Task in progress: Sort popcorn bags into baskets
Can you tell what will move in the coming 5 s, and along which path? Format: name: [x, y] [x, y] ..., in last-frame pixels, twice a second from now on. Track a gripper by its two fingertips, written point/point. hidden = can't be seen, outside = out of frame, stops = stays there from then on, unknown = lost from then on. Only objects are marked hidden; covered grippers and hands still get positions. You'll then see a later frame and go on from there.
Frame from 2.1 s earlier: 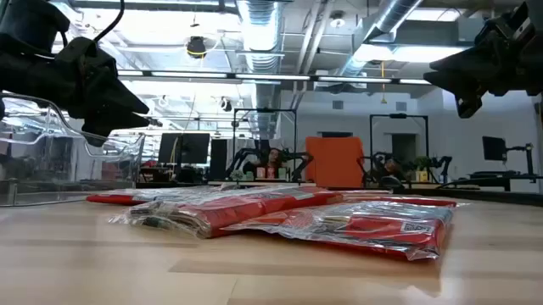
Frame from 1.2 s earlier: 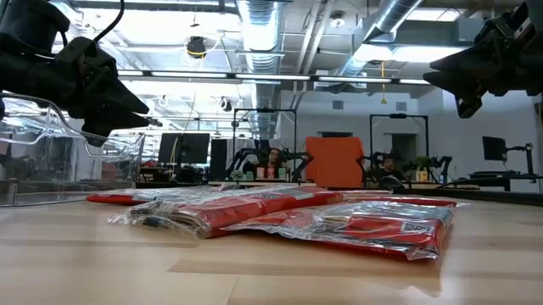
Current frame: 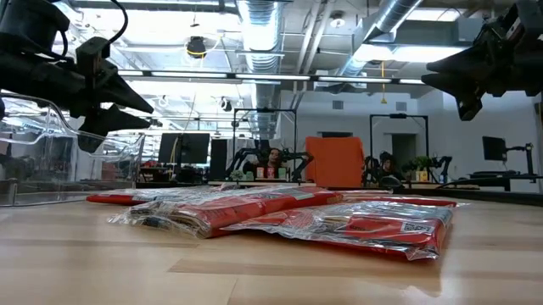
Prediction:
red popcorn bag: [276, 190] [276, 190] [276, 190] [276, 190] [276, 190] [276, 190] [276, 190] [276, 189] [277, 185] [267, 150] [207, 69]
robot's left gripper: [150, 122]/[151, 110] [154, 109]/[157, 95] [153, 14]/outside [209, 1]/outside [239, 110]/[255, 94] [243, 165]/[261, 154] [247, 188]/[265, 177] [260, 191]/[276, 178] [267, 186]/[268, 186] [257, 132]/[257, 132] [165, 29]/[165, 29]
robot's right gripper: [429, 69]/[424, 81] [429, 67]/[424, 80] [427, 68]/[423, 81] [418, 33]/[418, 42] [360, 86]/[364, 89] [342, 161]/[343, 161] [331, 187]/[332, 187] [317, 193]/[319, 193] [320, 188]/[321, 188] [333, 120]/[334, 120] [344, 101]/[345, 101]

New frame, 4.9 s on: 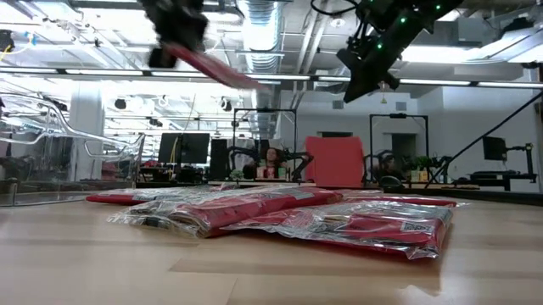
red popcorn bag: [213, 68] [182, 73] [151, 77] [120, 82] [134, 67] [147, 51] [115, 51] [83, 51] [87, 55] [71, 9] [43, 32]
robot's left gripper: [189, 45]/[189, 45] [112, 27]/[112, 27] [119, 54]/[119, 54] [114, 49]/[114, 49] [115, 30]/[115, 30] [133, 20]/[133, 20] [102, 5]/[102, 5] [87, 11]/[87, 11] [94, 16]/[94, 16] outside outside
robot's right gripper: [344, 100]/[345, 100] [337, 112]/[339, 113] [331, 124]/[332, 124] [332, 125]/[333, 125] stops

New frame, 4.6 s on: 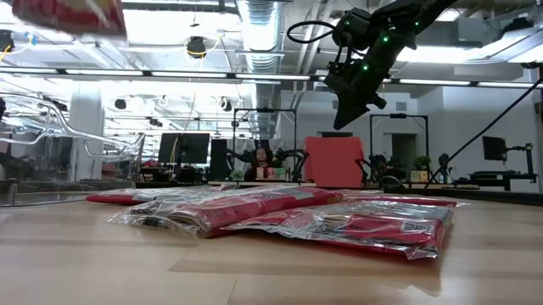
red popcorn bag: [68, 0] [37, 40] [15, 78] [24, 105] [34, 133] [38, 162] [42, 187] [42, 191] stops
red popcorn bag: [154, 197] [154, 197] [154, 197] [154, 197] [154, 197] [154, 197] [154, 197] [154, 197] [170, 195] [259, 195] [259, 195]
red popcorn bag: [397, 202] [397, 202] [397, 202] [397, 202] [397, 202] [397, 202] [397, 202] [397, 202] [397, 202] [441, 203] [441, 203]
red popcorn bag: [229, 191] [229, 191] [229, 191] [229, 191] [229, 191] [229, 191] [229, 191] [229, 191] [248, 189] [312, 188] [312, 188]
robot's left gripper: outside outside [15, 53]/[15, 53] [20, 72]/[20, 72] [46, 93]/[46, 93] [66, 107]/[53, 101] [140, 44]/[126, 22] [188, 13]/outside [186, 12]/outside [195, 57]/[206, 47] [223, 152]/[237, 146]
robot's right gripper: [335, 127]/[336, 127] [335, 126]/[335, 127] [334, 126]/[336, 127] [334, 126]/[336, 127] [335, 127]/[336, 127] [334, 126]/[336, 127] [300, 96]/[301, 99] [204, 125]/[204, 125] [228, 195]/[228, 195] [275, 156]/[275, 156] [306, 124]/[307, 124]

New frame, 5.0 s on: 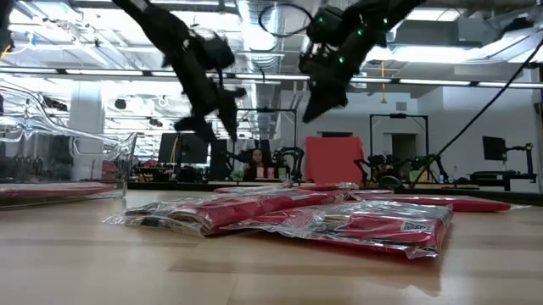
red popcorn bag: [259, 195] [259, 195] [259, 195] [259, 195] [257, 194] [250, 180] [243, 165] [171, 101] [66, 64] [40, 85] [36, 158]
red popcorn bag: [316, 197] [316, 197] [316, 197] [316, 197] [317, 197] [323, 198] [329, 198] stops
red popcorn bag: [227, 212] [227, 212] [227, 212] [227, 212] [221, 211] [215, 212] [209, 213] stops
red popcorn bag: [441, 203] [441, 203] [441, 203] [441, 203] [441, 203] [454, 204] [467, 204] stops
robot's left gripper: [223, 152]/[237, 146] [231, 189]/[245, 184] [233, 178]/[245, 174] [236, 195]/[248, 189] [248, 198]/[249, 197] [246, 188]/[246, 188] [235, 130]/[235, 130] [193, 42]/[193, 42] [83, 6]/[83, 6] outside [52, 23]/[52, 23]
robot's right gripper: [306, 124]/[307, 124] [307, 134]/[308, 135] [297, 143]/[298, 143] [292, 147]/[293, 147] [293, 192]/[294, 192] [284, 182]/[285, 182] [290, 111]/[291, 112] [302, 89]/[303, 89] stops

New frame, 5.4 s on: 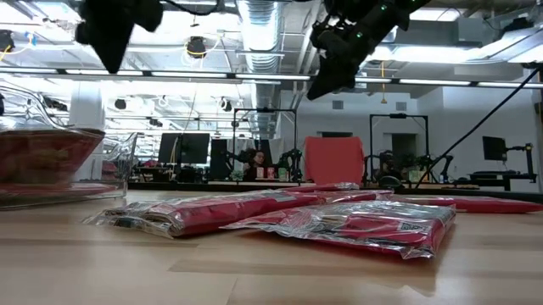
red popcorn bag: [36, 158] [36, 158] [20, 157] [16, 162] [15, 167] [25, 180] stops
red popcorn bag: [329, 198] [329, 198] [329, 198] [329, 198] [329, 198] [329, 198] [329, 198] [329, 198] [328, 199] [314, 198] [293, 197]
red popcorn bag: [209, 213] [209, 213] [209, 213] [209, 213] [209, 213] [209, 213] [209, 213] [209, 213] [209, 213] [197, 214] [178, 216]
robot's left gripper: [117, 76]/[117, 76] [112, 121]/[112, 121] [86, 145]/[86, 145] [29, 102]/[29, 102] [14, 143]/[14, 143] [98, 117]/[98, 117] [201, 85]/[204, 79] [255, 147]/[267, 125] [254, 144]/[262, 128] [249, 149]/[256, 135] [260, 165]/[270, 156]
robot's right gripper: [310, 97]/[311, 98] [314, 100]/[315, 101] [314, 100]/[315, 101] [315, 102]/[316, 103] [315, 102]/[316, 102] [316, 103]/[316, 103] [333, 117]/[334, 121] [361, 156]/[357, 165] [350, 169]/[350, 169] [329, 197]/[329, 197] [323, 192]/[323, 192]

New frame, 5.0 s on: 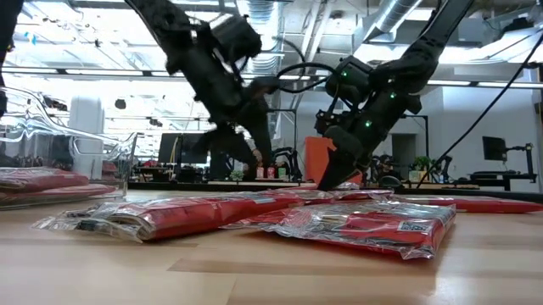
red popcorn bag: [293, 197] [289, 194] [285, 192] [266, 180] [183, 133] [101, 85] [54, 79] [55, 102] [48, 143] [47, 164] [47, 168]
robot's left gripper: [260, 165]/[270, 156] [264, 199]/[289, 177] [274, 198]/[299, 172] [279, 194]/[287, 186] [267, 126]/[268, 126] [125, 59]/[125, 59] [53, 78]/[53, 78] [60, 101]/[60, 101] [43, 140]/[44, 140] [24, 119]/[49, 111] [60, 124]/[62, 124]
robot's right gripper: [323, 192]/[323, 192] [328, 180]/[329, 180] [323, 203]/[323, 203] [319, 193]/[320, 194] [333, 143]/[334, 143] [335, 136]/[336, 137] [334, 143]/[335, 143] [336, 144]/[337, 144] [338, 145]/[338, 145] stops

